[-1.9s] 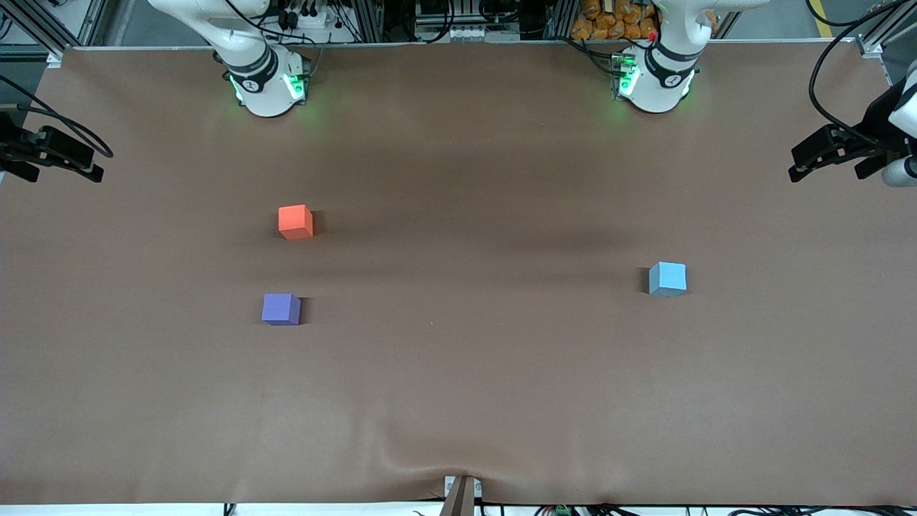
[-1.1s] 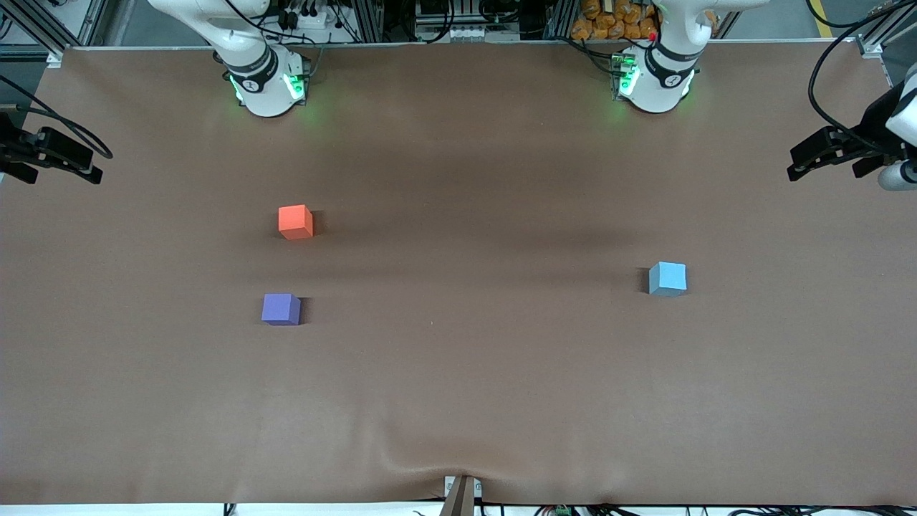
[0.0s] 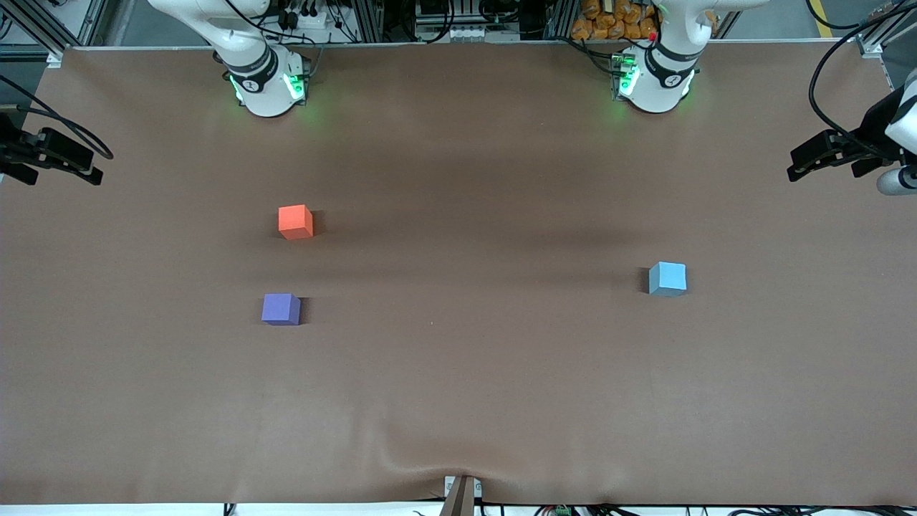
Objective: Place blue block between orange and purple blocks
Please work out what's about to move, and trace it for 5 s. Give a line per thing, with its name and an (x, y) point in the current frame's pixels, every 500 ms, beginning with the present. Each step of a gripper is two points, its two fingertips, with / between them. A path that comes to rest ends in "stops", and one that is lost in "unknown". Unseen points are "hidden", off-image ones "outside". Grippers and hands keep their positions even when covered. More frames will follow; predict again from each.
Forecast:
robot's left gripper: (793, 177)/(852, 172) (791, 179)/(850, 175) (766, 205)/(823, 203) (734, 232)/(788, 232) (731, 237)/(783, 237) (711, 252)/(760, 252) (692, 262)/(737, 262) (672, 270)/(713, 270) (662, 275)/(701, 276) (654, 278)/(691, 279) (656, 279)/(678, 280)
robot's right gripper: (38, 179)/(98, 179) (38, 179)/(98, 180) (42, 181)/(102, 180) (46, 182)/(106, 181) (44, 183)/(105, 182) (44, 183)/(105, 182) (41, 188)/(101, 187) (19, 184)/(80, 187) (12, 183)/(72, 187) (16, 184)/(77, 187) (24, 180)/(85, 182)

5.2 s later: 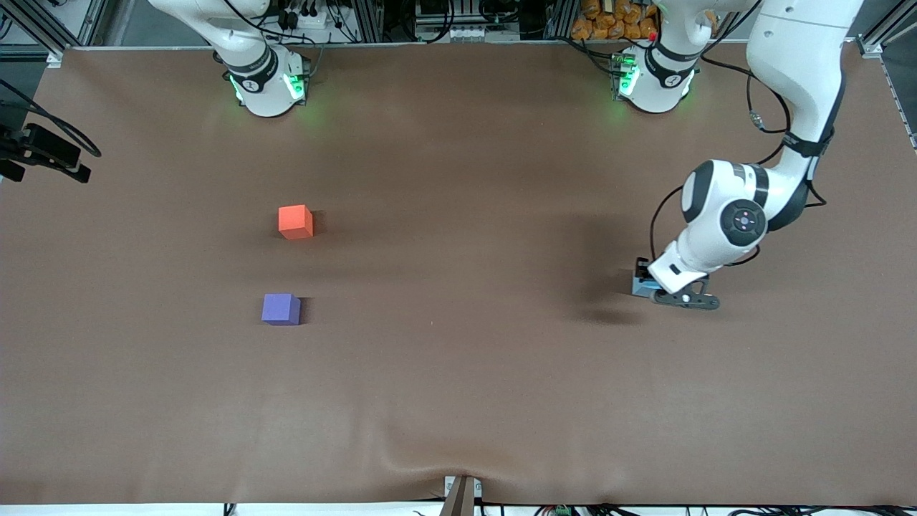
light blue block: (651, 280) (613, 277) (585, 274) hidden hidden hidden (428, 238) stops
robot's left gripper: (642, 279)/(665, 282) (610, 272)/(632, 276) (560, 267)/(582, 271) (502, 261)/(524, 266) (433, 249)/(454, 252) (415, 234)/(442, 238) (444, 239)/(487, 238) (575, 278)/(624, 263) (673, 274)/(726, 259) (774, 257)/(833, 246) (782, 252)/(841, 241)
robot's right gripper: (25, 176)/(86, 177) (27, 176)/(88, 177) (46, 178)/(107, 176) (148, 230)/(199, 220) (213, 269)/(261, 257) (248, 285)/(293, 273) (288, 284)/(330, 272) (363, 247)/(404, 246) (396, 242)/(434, 241) (406, 239)/(443, 239) (414, 241)/(437, 242)

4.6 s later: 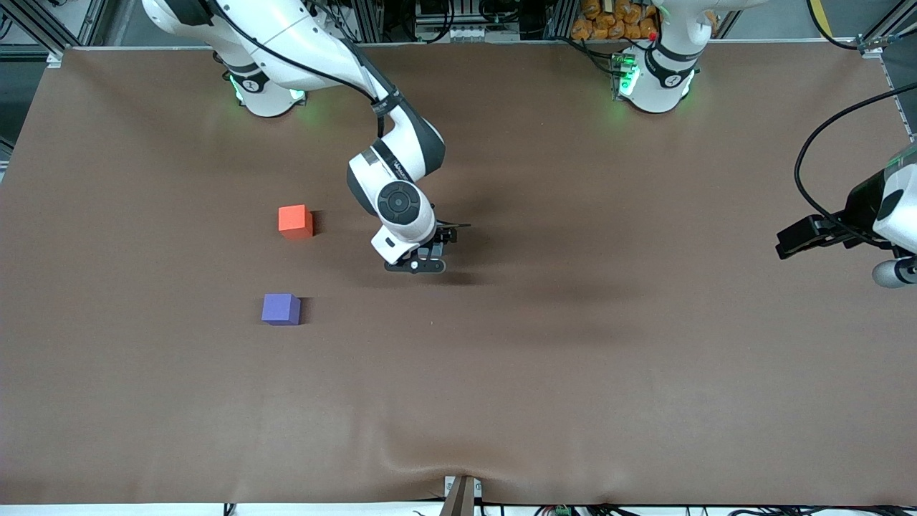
light blue block: (428, 238) (422, 243) (412, 249) (336, 263) (289, 272) stops
robot's left gripper: (783, 254)/(842, 243) (782, 251)/(841, 241) (783, 248)/(844, 240) (786, 241)/(847, 232) (819, 202)/(880, 190) (813, 178)/(873, 167) (808, 182)/(867, 172) (802, 185)/(862, 176) (803, 188)/(863, 178) (802, 192)/(862, 183) (798, 200)/(858, 191)
robot's right gripper: (407, 239)/(443, 240) (415, 242)/(436, 242) (398, 247)/(421, 249) (321, 265)/(343, 267) (274, 276)/(296, 277) (279, 270)/(300, 271) (279, 269)/(299, 270) (267, 270)/(300, 272) (226, 276)/(267, 278) (153, 246)/(198, 251) (58, 195)/(112, 200)

